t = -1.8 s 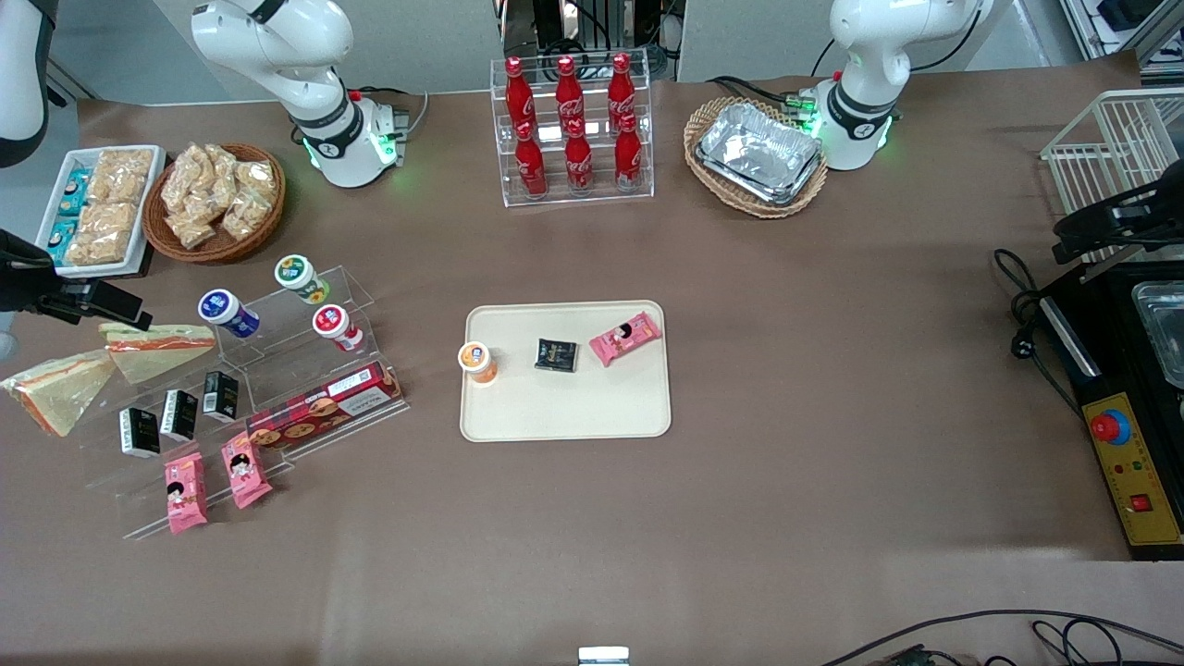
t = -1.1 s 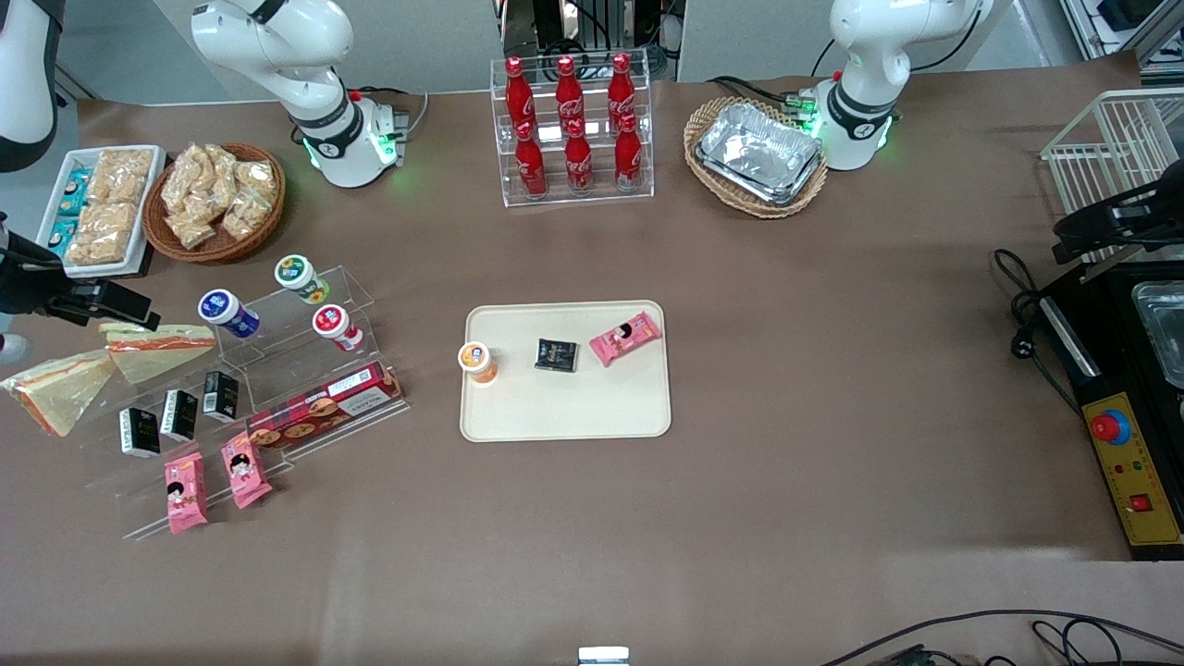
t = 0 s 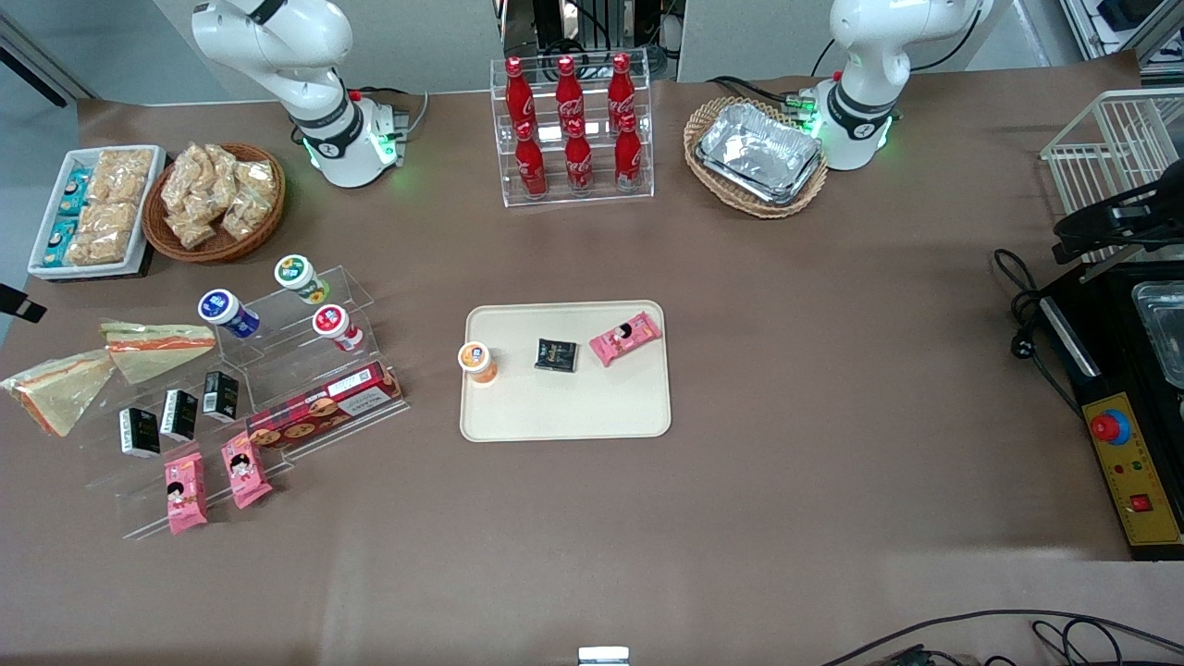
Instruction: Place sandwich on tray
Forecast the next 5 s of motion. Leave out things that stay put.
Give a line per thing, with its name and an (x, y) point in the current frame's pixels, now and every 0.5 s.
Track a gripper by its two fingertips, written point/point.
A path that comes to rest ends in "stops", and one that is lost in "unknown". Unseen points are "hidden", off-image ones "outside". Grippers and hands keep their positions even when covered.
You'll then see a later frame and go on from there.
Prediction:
wrapped triangular sandwich: (61, 390) (61, 390) (61, 390) (61, 390) (61, 390) (61, 390) (61, 390) (61, 390) (41, 374) (19, 357) (41, 361)
gripper: outside/(43, 315) outside/(19, 320) outside/(23, 358) outside/(42, 377) (18, 363)/(63, 381) (27, 371)/(72, 387) (37, 377)/(81, 391) (51, 380)/(83, 390) (45, 381)/(63, 386) outside (24, 355)/(38, 362)

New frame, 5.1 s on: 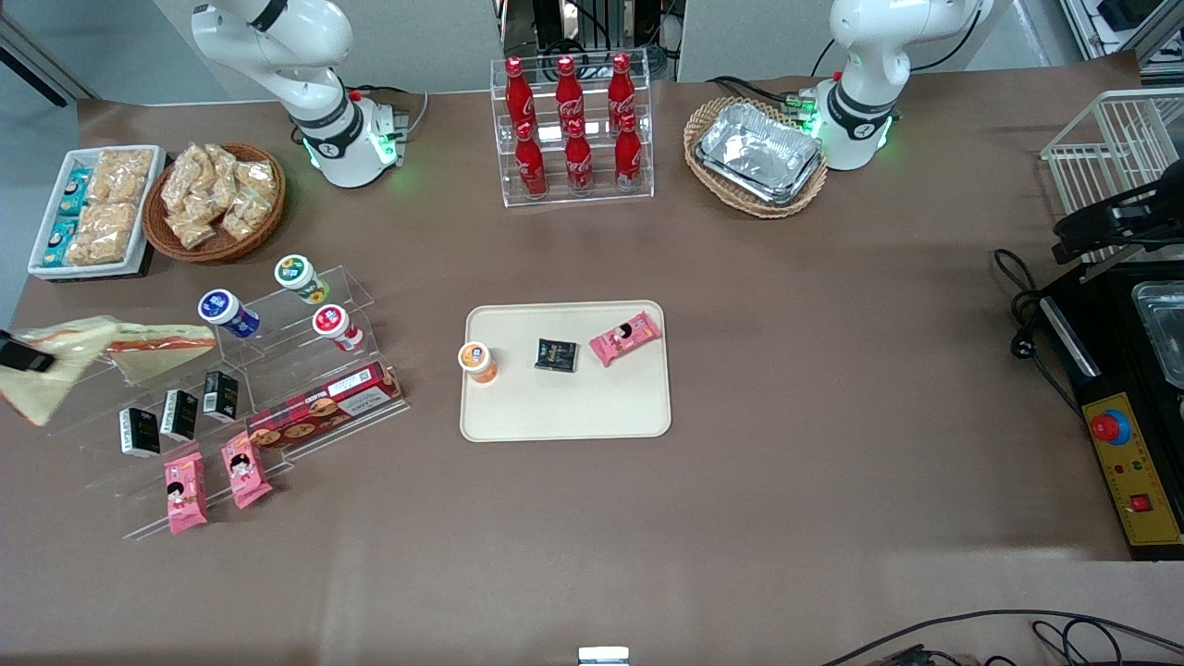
wrapped triangular sandwich: (52, 364) (213, 365) (383, 372) (484, 387) (534, 395) (547, 398) stops
gripper: (39, 357)/(53, 365) (203, 360)/(216, 373) (366, 373)/(377, 388) (472, 382)/(480, 398) (527, 388)/(532, 403) (543, 389)/(546, 404) (550, 384)/(554, 406) (547, 372)/(562, 415) (554, 371)/(570, 415) (555, 366)/(571, 409) (555, 359)/(571, 404)

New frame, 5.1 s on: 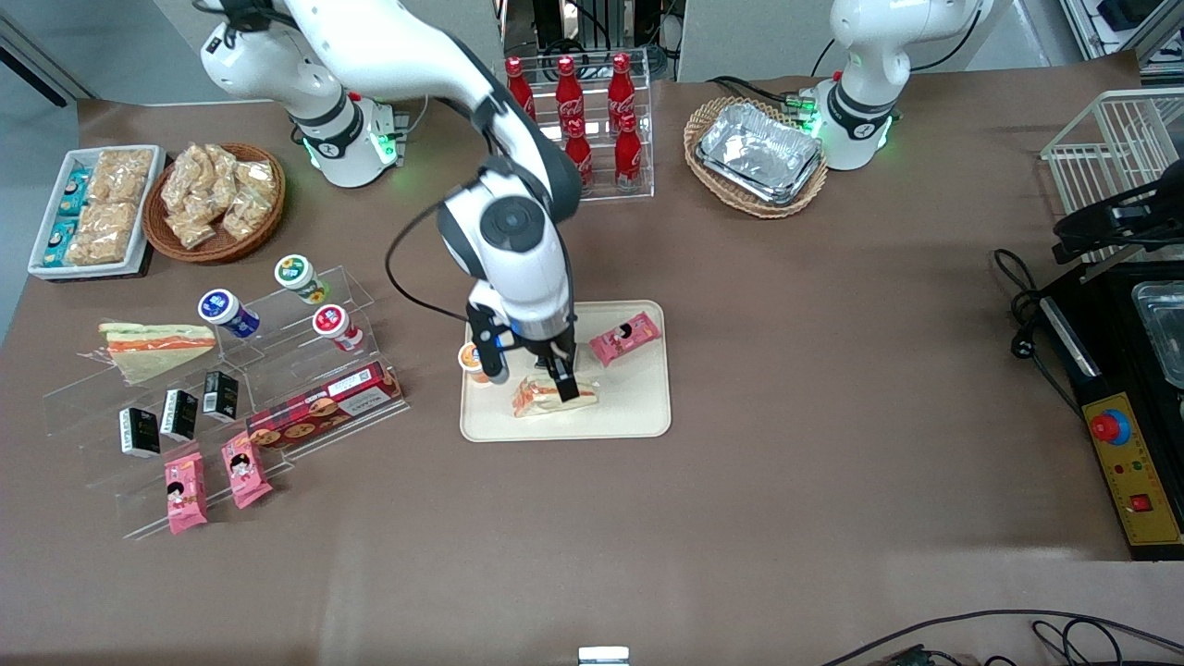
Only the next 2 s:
gripper: (552, 349)/(568, 395) (489, 314)/(527, 354) (364, 308)/(417, 337) (325, 324)/(385, 342) (166, 336)/(233, 337)

